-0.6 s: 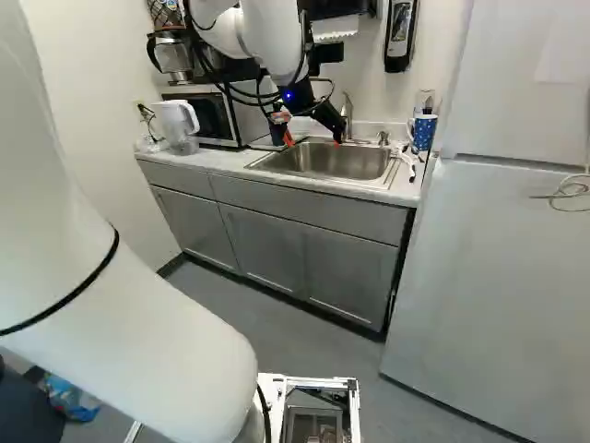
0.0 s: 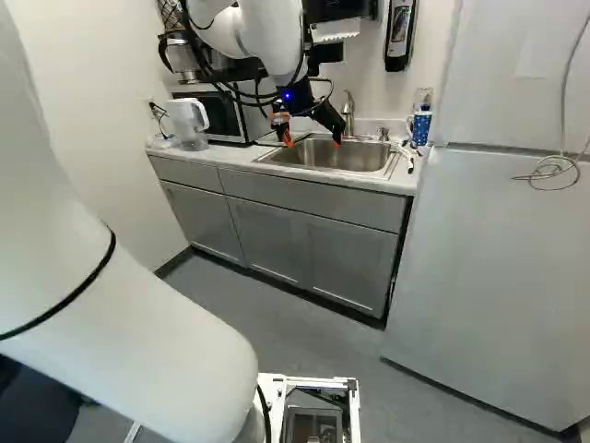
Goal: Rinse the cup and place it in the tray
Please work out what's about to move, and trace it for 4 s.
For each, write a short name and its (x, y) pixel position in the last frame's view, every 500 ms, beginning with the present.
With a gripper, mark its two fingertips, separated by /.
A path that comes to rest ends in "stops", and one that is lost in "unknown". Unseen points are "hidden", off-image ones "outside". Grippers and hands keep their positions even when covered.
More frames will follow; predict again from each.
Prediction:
robot gripper: (291, 146)/(336, 147) (290, 149)/(335, 150) (288, 153)/(333, 155) (283, 159)/(328, 163) (277, 168)/(321, 172) (268, 180)/(312, 183) (260, 192)/(304, 194) (253, 203)/(298, 202) (249, 210)/(295, 207)

